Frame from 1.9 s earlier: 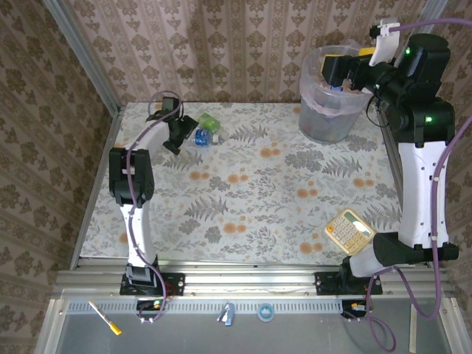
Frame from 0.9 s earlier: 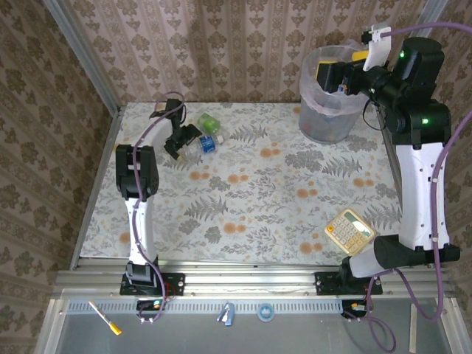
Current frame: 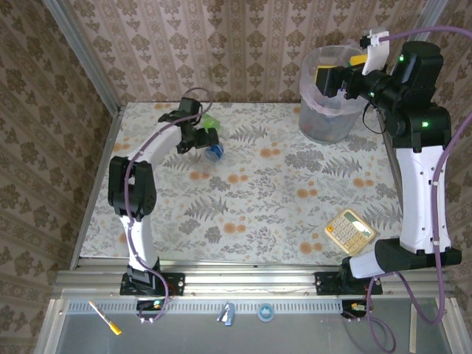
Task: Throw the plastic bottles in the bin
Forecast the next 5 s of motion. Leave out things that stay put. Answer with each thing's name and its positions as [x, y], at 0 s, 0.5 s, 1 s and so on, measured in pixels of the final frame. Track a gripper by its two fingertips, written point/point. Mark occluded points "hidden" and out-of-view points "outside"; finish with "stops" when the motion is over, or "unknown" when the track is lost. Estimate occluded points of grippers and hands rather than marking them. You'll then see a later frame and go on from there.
clear bottle with blue label: [213, 153] [213, 153] [213, 153] [211, 153] [235, 135] [258, 118] [278, 103] [281, 104] [285, 105] stops
robot's left gripper: [190, 148]/[213, 143] [194, 152]/[217, 154] [201, 159]/[218, 162] [202, 165]/[215, 167] [205, 147]/[218, 148] [237, 125]/[249, 131] [271, 117]/[281, 126] [275, 118]/[285, 127] stops
robot's right gripper: [320, 69]/[351, 60] [319, 69]/[350, 61] [319, 70]/[350, 61] [319, 71]/[350, 63] [319, 67]/[349, 62] [309, 64]/[332, 64] [295, 70]/[311, 72] [289, 74]/[302, 75] [288, 78]/[302, 78] [288, 84]/[301, 85] [289, 85]/[295, 85]

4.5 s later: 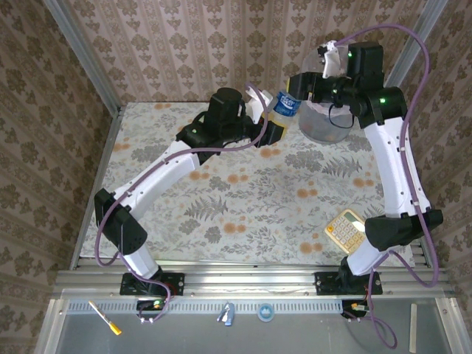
clear bottle with blue label: [285, 105] [285, 106] [294, 94] [331, 54] [363, 33] [356, 69] [346, 70] stops
robot's left gripper: [275, 119]/[284, 128] [276, 120]/[285, 129] [270, 114]/[289, 133] [245, 119]/[265, 129] [234, 125]/[256, 131] [230, 125]/[253, 130] [223, 129]/[246, 131] [206, 136]/[229, 131] stops
robot's right gripper: [288, 84]/[301, 85] [289, 85]/[295, 85] [293, 79]/[300, 79] [345, 33]/[357, 31] [391, 9]/[408, 6] outside [354, 30]/[390, 30] [337, 37]/[372, 33] [318, 54]/[350, 45] [304, 66]/[334, 53] [303, 68]/[333, 55]

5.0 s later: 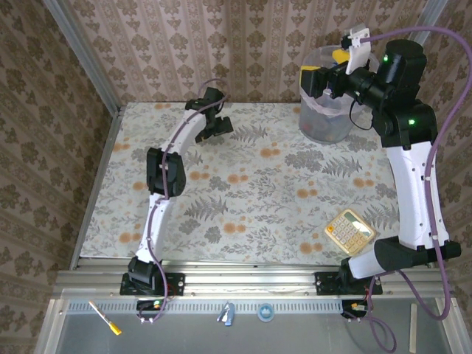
clear bottle with green label: [211, 124] [216, 123] [217, 121] [218, 123] [217, 122] [213, 122] [206, 125] hidden [260, 103] [269, 103] [283, 105]
robot's left gripper: [204, 138]/[226, 132] [201, 148]/[219, 145] [200, 143]/[221, 138] [208, 132]/[227, 118] [211, 136]/[228, 121] [206, 136]/[224, 123] [198, 144]/[213, 137] [194, 145]/[205, 142] [230, 109]/[240, 112] [274, 119]/[282, 126] [279, 113]/[287, 122]
robot's right gripper: [303, 68]/[333, 55] [303, 70]/[333, 56] [302, 72]/[332, 58] [301, 77]/[330, 62] [303, 83]/[333, 67] [301, 87]/[330, 69] [298, 85]/[327, 66] [297, 86]/[325, 67] [293, 75]/[320, 67] [287, 77]/[307, 79] [286, 81]/[304, 86]

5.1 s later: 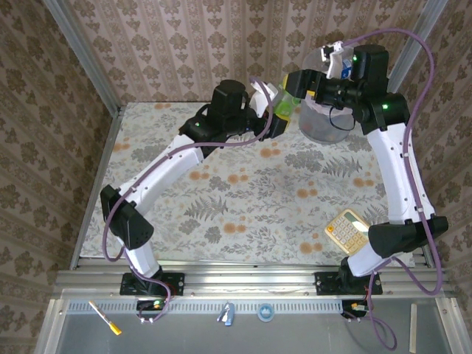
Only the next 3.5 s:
clear bottle with green label: [285, 105] [298, 96] [324, 74] [382, 31] [351, 76] [345, 82] stops
robot's left gripper: [280, 112]/[288, 121] [281, 111]/[292, 124] [249, 108]/[269, 119] [224, 120]/[245, 122] [213, 124]/[235, 125] [158, 144]/[183, 135] [138, 187]/[164, 183] [143, 168]/[168, 168]
robot's right gripper: [285, 82]/[303, 86] [287, 83]/[298, 86] [330, 54]/[347, 55] [382, 4]/[408, 3] [346, 48]/[374, 53] [362, 60]/[396, 68] [322, 182]/[348, 184] [319, 164]/[345, 167]

